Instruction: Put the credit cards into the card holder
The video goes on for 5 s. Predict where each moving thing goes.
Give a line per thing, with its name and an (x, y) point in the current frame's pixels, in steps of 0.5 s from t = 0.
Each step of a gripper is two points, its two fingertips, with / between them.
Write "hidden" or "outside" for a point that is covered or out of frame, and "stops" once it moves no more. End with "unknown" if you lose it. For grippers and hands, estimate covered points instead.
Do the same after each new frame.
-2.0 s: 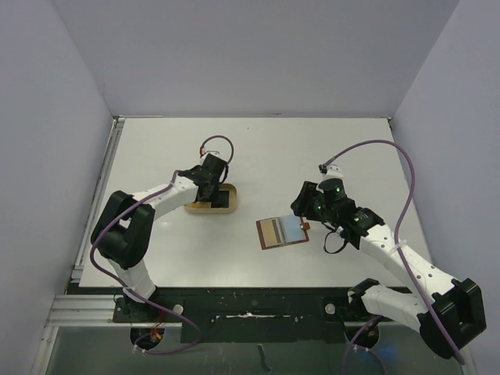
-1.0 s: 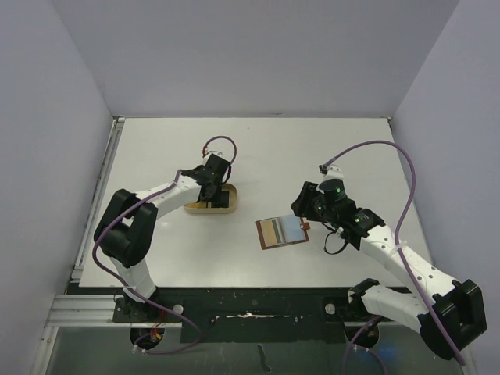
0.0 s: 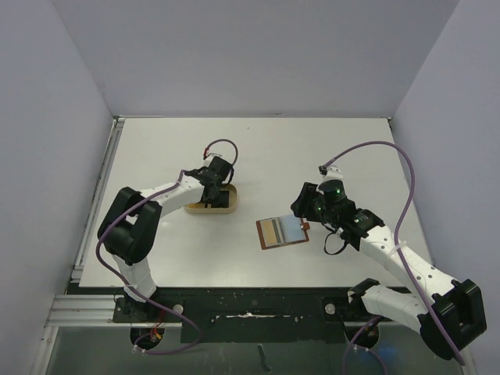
brown leather card holder: (283, 232) (283, 232) (283, 232) (283, 232) (283, 232) (278, 232) (273, 234) stops
gold credit card with black stripe: (203, 198) hidden hidden hidden (248, 213) (252, 213) (259, 219) (266, 226) (268, 229) (271, 231) (273, 230)
robot's left gripper: (197, 197)/(206, 198) (204, 198)/(208, 199) (212, 194)/(212, 194) (215, 188)/(215, 188) (237, 199)/(237, 199) (250, 210)/(250, 210) (256, 216)/(256, 216) (263, 223)/(263, 223) (264, 226)/(264, 226) (266, 228)/(266, 228) (268, 228)/(268, 228)
robot's right gripper: (293, 206)/(303, 208) (293, 206)/(302, 208) (293, 210)/(303, 211) (293, 211)/(303, 213) (298, 218)/(308, 220) (295, 231)/(302, 232) (287, 235)/(292, 236) (289, 234)/(294, 235) (289, 235)/(294, 236) (290, 237)/(294, 238) (286, 237)/(290, 238)

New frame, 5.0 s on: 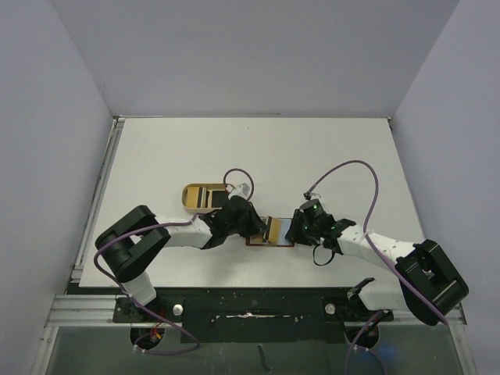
robot's left gripper: (268, 228)/(268, 228) (270, 229)/(271, 229) (266, 230)/(270, 230) (272, 232)/(275, 232) (278, 233)/(282, 233) (255, 234)/(263, 234) (238, 238)/(244, 237) (235, 229)/(242, 228) (227, 228)/(233, 227) (226, 230)/(232, 229) (219, 235)/(228, 233)
robot's right gripper: (286, 237)/(290, 238) (285, 238)/(289, 239) (291, 237)/(295, 238) (291, 234)/(294, 235) (289, 235)/(292, 236) (289, 233)/(294, 234) (286, 216)/(294, 215) (288, 217)/(295, 210) (284, 231)/(288, 223) (288, 235)/(291, 229) (282, 231)/(283, 231)

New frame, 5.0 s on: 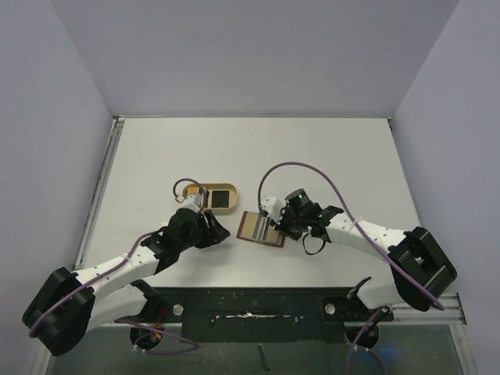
brown leather card holder: (262, 230) (260, 228) (263, 226) (269, 224) (270, 225) (270, 228) (270, 230) (270, 231) (270, 233) stops
robot's left gripper: (219, 235)/(228, 233) (228, 234)/(237, 231) (241, 233)/(250, 230) (252, 228)/(259, 224) (260, 225)/(265, 223) (256, 230)/(257, 230) (260, 227)/(262, 226) (259, 227)/(261, 226) (260, 231)/(264, 231) stops
robot's right gripper: (282, 231)/(283, 230) (280, 228)/(281, 228) (280, 224)/(280, 223) (276, 221)/(276, 221) (263, 226)/(264, 226) (268, 235)/(269, 234) (273, 234)/(274, 232) (277, 233)/(279, 231) (287, 228)/(292, 231) (287, 233)/(292, 238) (283, 233)/(287, 237)

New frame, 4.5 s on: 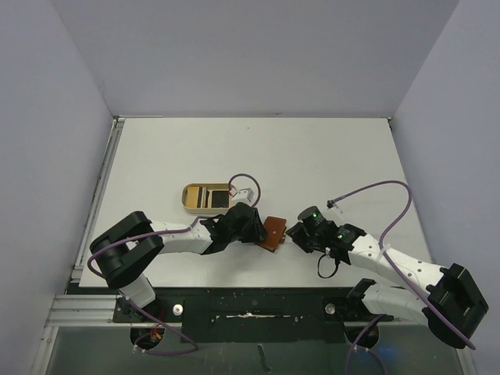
robot's left gripper: (262, 233)/(266, 233) (262, 233)/(266, 233) (262, 234)/(267, 234) (264, 222)/(269, 223) (273, 223)/(275, 224) (269, 225)/(272, 225) (258, 228)/(262, 228) stops
robot's right gripper: (288, 233)/(292, 238) (283, 233)/(288, 238) (285, 237)/(285, 237) (286, 232)/(286, 232) (285, 231)/(285, 231) (279, 226)/(279, 226) (276, 225)/(276, 225) (274, 226)/(274, 226) stops

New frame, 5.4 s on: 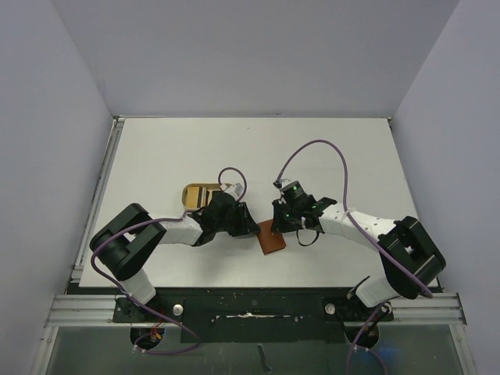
robot's left gripper: (257, 230)/(260, 229) (257, 230)/(260, 229) (257, 232)/(259, 231) (257, 232)/(260, 231) (256, 235)/(259, 234) (258, 234)/(261, 233) (260, 233)/(262, 233) (259, 234)/(262, 233) (259, 233)/(261, 233) (257, 233)/(259, 233) (247, 235)/(250, 234)

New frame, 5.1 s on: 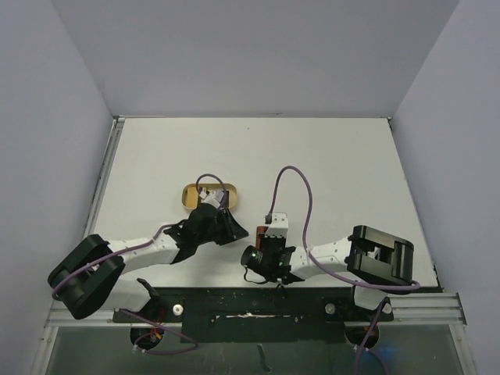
brown leather card holder: (267, 242) (259, 246) (254, 252) hidden (272, 266) (273, 267) (271, 265) (268, 255) (268, 244) (270, 238) (272, 238)
robot's left gripper: (245, 234)/(248, 234) (236, 237)/(238, 236) (230, 238)/(233, 236) (228, 253)/(231, 252) (237, 256)/(240, 255) (238, 255)/(241, 254) (241, 258)/(244, 257) (246, 258)/(249, 258) (248, 248)/(251, 248) (244, 229)/(247, 229) (238, 233)/(242, 233)
robot's right gripper: (271, 239)/(271, 239) (265, 244)/(265, 244) (249, 249)/(260, 250) (263, 260)/(275, 259) (265, 263)/(270, 262) (273, 266)/(274, 266) (271, 267)/(272, 267) (267, 258)/(268, 258) (269, 245)/(270, 245) (275, 241)/(279, 241) (272, 235)/(275, 234)

